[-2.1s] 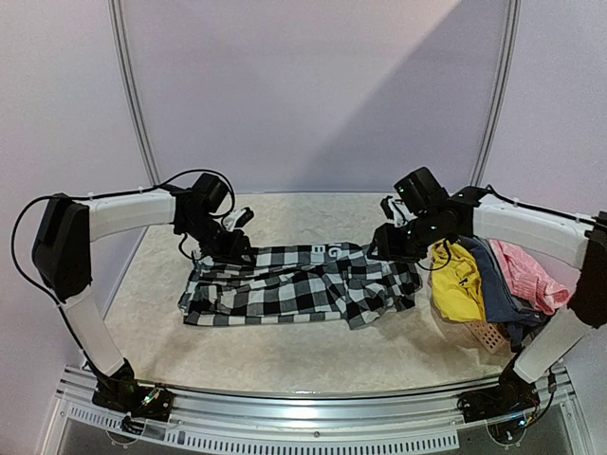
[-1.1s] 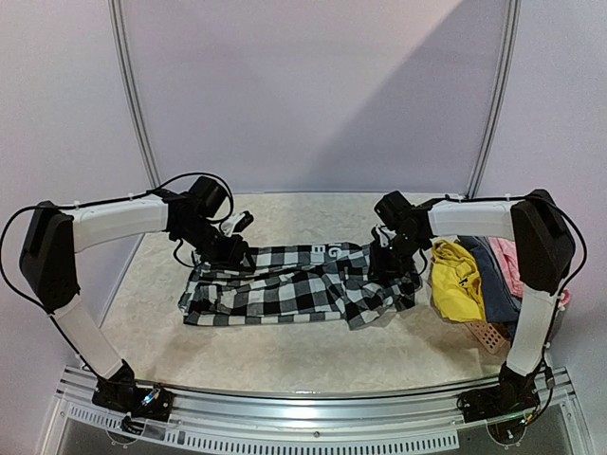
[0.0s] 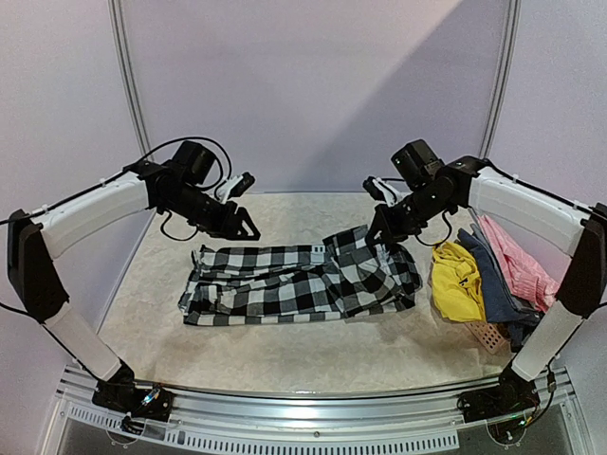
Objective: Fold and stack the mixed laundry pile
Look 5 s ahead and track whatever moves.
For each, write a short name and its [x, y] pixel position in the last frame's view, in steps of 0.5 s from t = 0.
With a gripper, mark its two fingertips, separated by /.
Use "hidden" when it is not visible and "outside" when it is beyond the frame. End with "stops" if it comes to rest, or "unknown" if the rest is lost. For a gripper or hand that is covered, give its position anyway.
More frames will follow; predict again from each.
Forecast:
robot's left gripper: [248, 236]/[259, 237] [274, 217]/[283, 221] [304, 226]/[312, 232] [313, 235]/[313, 235] [300, 197]/[300, 197] [264, 202]/[264, 202] [259, 222]/[259, 222] [253, 229]/[253, 229] [246, 235]/[246, 235] [230, 234]/[230, 234] [225, 250]/[226, 250]
robot's right gripper: [367, 242]/[368, 242] [355, 225]/[355, 225] [334, 227]/[334, 227] [332, 224]/[335, 222] [377, 200]/[392, 198] [386, 194]/[403, 195] [387, 204]/[404, 205] [389, 215]/[406, 215] [386, 220]/[403, 220] [385, 221]/[401, 222] [381, 226]/[398, 227]

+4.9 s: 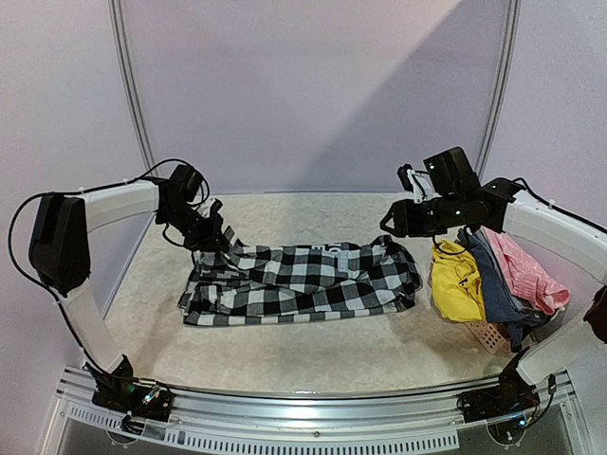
black and white checkered shirt: [299, 282] [299, 283] [299, 283] [299, 283] [299, 283] [299, 283] [298, 283] [293, 284] [287, 285] [269, 291] [258, 294]
robot's left gripper: [227, 249]/[227, 249] [221, 252]/[222, 251] [215, 261]/[217, 261] [199, 269]/[217, 264] [206, 245]/[225, 243] [226, 261]/[240, 260] [226, 271]/[239, 270] [224, 277]/[237, 276] [217, 287]/[229, 285] [203, 310]/[216, 307] [197, 263]/[215, 260]
robot's right gripper: [382, 225]/[398, 226] [377, 229]/[394, 230] [373, 228]/[389, 229] [371, 227]/[386, 229] [331, 258]/[346, 259] [304, 297]/[316, 294] [313, 316]/[324, 313] [325, 313]/[336, 310] [322, 298]/[332, 295] [315, 278]/[325, 276] [324, 275]/[334, 274]

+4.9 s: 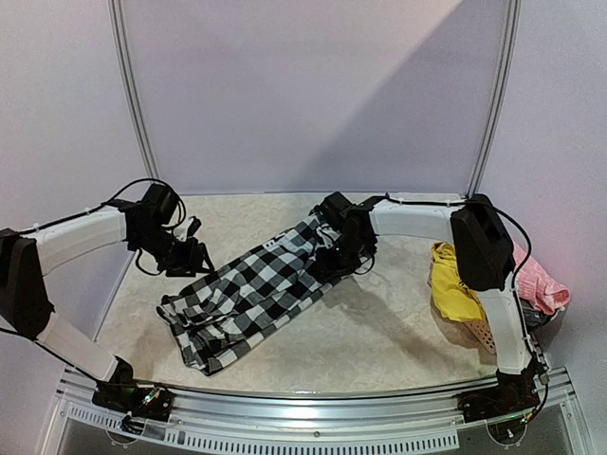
black and white checkered shirt: [258, 294] [258, 294] [258, 294] [258, 294] [263, 297] [274, 300] [285, 303] stops
robot's left gripper: [196, 274]/[214, 271] [215, 252]/[232, 250] [221, 269]/[236, 269] [214, 284]/[229, 284] [207, 303]/[221, 301] [227, 318]/[240, 314] [253, 326]/[267, 321] [243, 320]/[259, 315] [216, 316]/[234, 311] [199, 339]/[218, 334] [207, 344]/[226, 343]
robot's right gripper: [320, 278]/[330, 276] [343, 274]/[354, 271] [344, 288]/[355, 286] [333, 286]/[343, 285] [316, 271]/[324, 271] [313, 258]/[320, 258] [320, 254]/[328, 255] [329, 249]/[341, 251] [353, 246]/[368, 248] [344, 301]/[365, 305] [338, 322]/[369, 330]

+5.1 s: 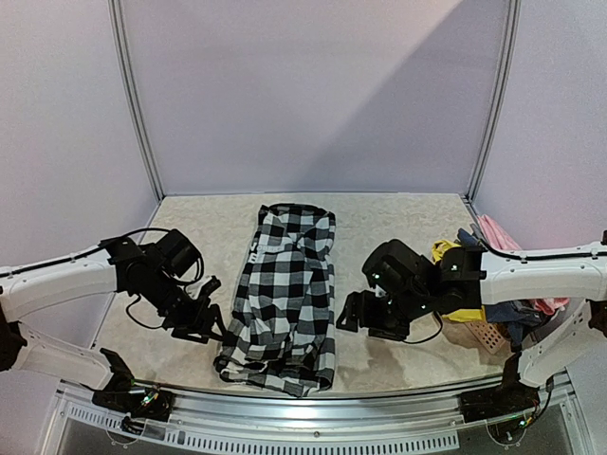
black and white checkered shirt: [285, 303] [285, 303] [287, 303] [297, 305] [301, 305] [301, 305] [301, 305] [300, 308] [302, 314] [302, 309] [300, 296]
robot's left gripper: [209, 341]/[228, 340] [215, 350]/[235, 354] [234, 366]/[237, 367] [265, 377]/[266, 377] [267, 382]/[267, 382] [267, 382]/[268, 382] [267, 382]/[268, 382] [265, 386]/[265, 386] [259, 385]/[259, 385] [257, 370]/[257, 370] [262, 343]/[262, 343]
robot's right gripper: [338, 323]/[370, 331] [343, 342]/[374, 346] [336, 351]/[364, 355] [346, 374]/[372, 375] [358, 369]/[383, 372] [357, 373]/[380, 375] [343, 370]/[357, 372] [351, 380]/[351, 380] [355, 374]/[355, 374] [355, 351]/[355, 351] [353, 322]/[353, 322]

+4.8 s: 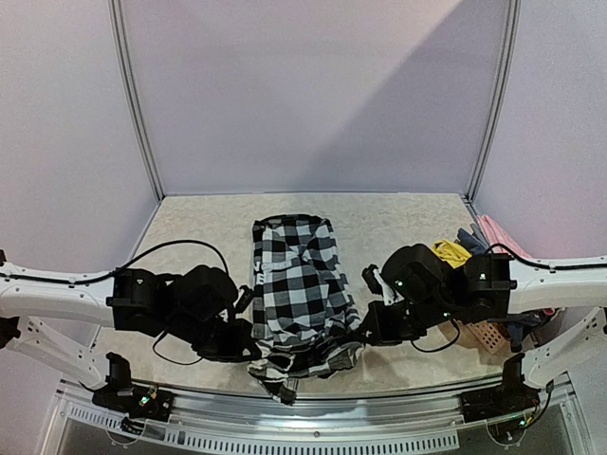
black and white checkered shirt: [302, 301] [298, 284] [301, 276] [301, 276] stops
robot's left gripper: [259, 355]/[259, 355] [261, 315]/[261, 315] [263, 276]/[263, 276] [260, 267]/[261, 267] [260, 274]/[261, 274] [254, 260]/[268, 254] [219, 231]/[244, 222] [241, 283]/[259, 282] [281, 290]/[291, 291] [292, 293]/[301, 294] [282, 301]/[291, 302]
robot's right gripper: [356, 335]/[356, 335] [350, 302]/[350, 302] [341, 274]/[341, 274] [338, 260]/[338, 260] [339, 265]/[340, 265] [328, 230]/[344, 236] [348, 208]/[375, 217] [363, 259]/[381, 264] [338, 282]/[346, 283] [316, 284]/[322, 284] [310, 258]/[315, 259]

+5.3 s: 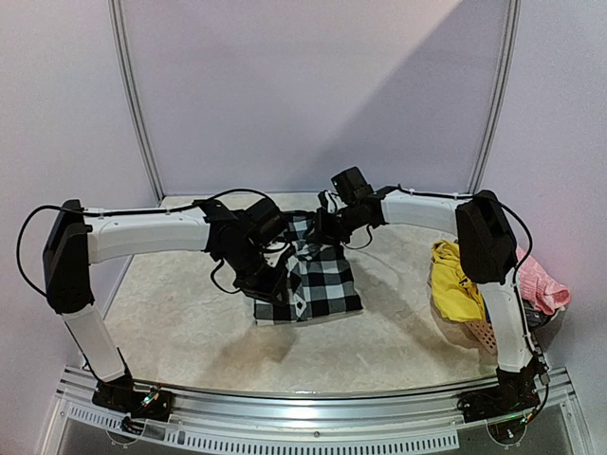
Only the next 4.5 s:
black and white checkered shirt: [302, 271] [302, 271] [302, 271] [302, 270] [305, 274] [306, 283] [303, 288] stops
robot's left gripper: [277, 302]/[285, 304] [279, 288]/[287, 291] [298, 279]/[305, 281] [298, 291]/[305, 293] [301, 295]/[307, 297] [304, 313]/[310, 315] [291, 292]/[305, 297] [273, 297]/[282, 301] [263, 292]/[271, 295] [267, 283]/[274, 286]
robot's right gripper: [306, 236]/[313, 239] [324, 183]/[343, 195] [377, 210]/[400, 223] [407, 222]/[430, 236] [404, 229]/[428, 242] [405, 240]/[430, 253] [391, 249]/[416, 260] [347, 267]/[366, 269] [317, 270]/[329, 269] [315, 267]/[324, 268]

